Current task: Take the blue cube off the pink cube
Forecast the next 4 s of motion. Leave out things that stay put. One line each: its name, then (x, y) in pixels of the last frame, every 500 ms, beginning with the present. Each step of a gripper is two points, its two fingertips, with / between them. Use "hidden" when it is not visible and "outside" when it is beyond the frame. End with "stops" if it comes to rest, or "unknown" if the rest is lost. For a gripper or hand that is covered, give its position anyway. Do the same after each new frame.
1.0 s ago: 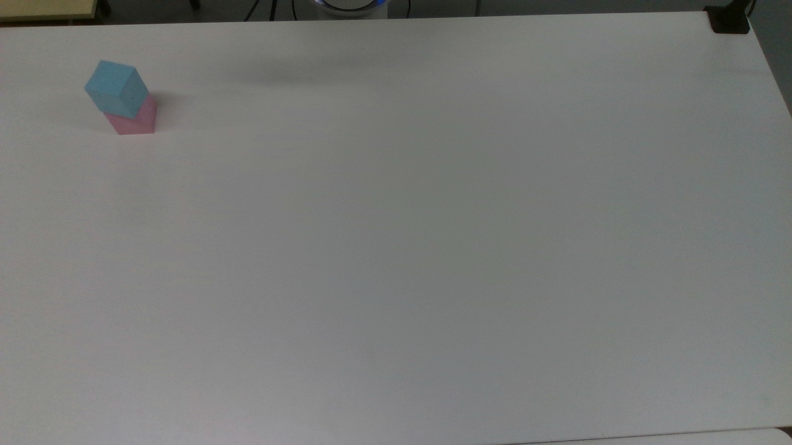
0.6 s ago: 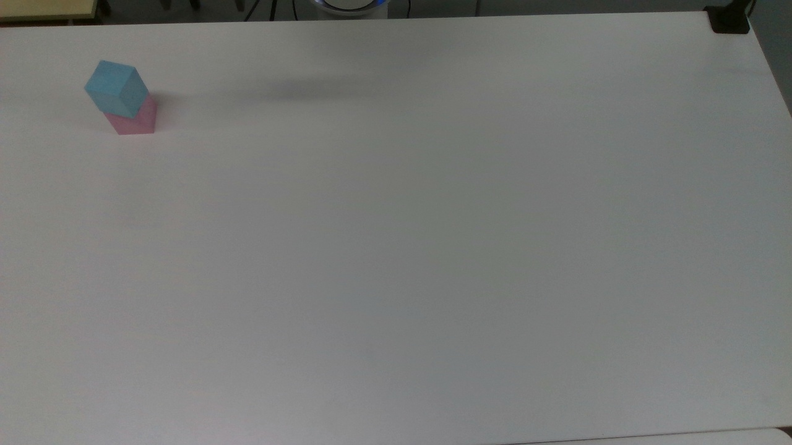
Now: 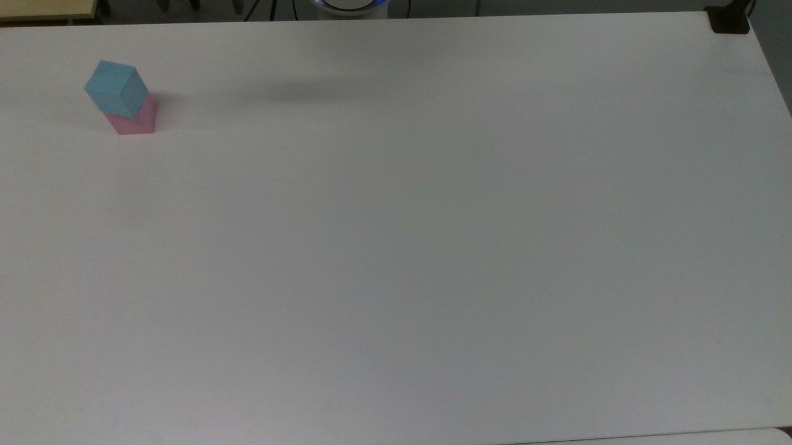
blue cube: (118, 89) (118, 89) (118, 89) (118, 89) (153, 89) (293, 112) (343, 109) stops
black robot gripper: (165, 11)/(239, 14) (82, 35)/(153, 42) (83, 68)/(145, 78) (89, 84)/(146, 95) (128, 84)/(172, 94) (274, 111)/(314, 114) (320, 109)/(362, 107) (311, 108)/(360, 105) (292, 99)/(350, 93)

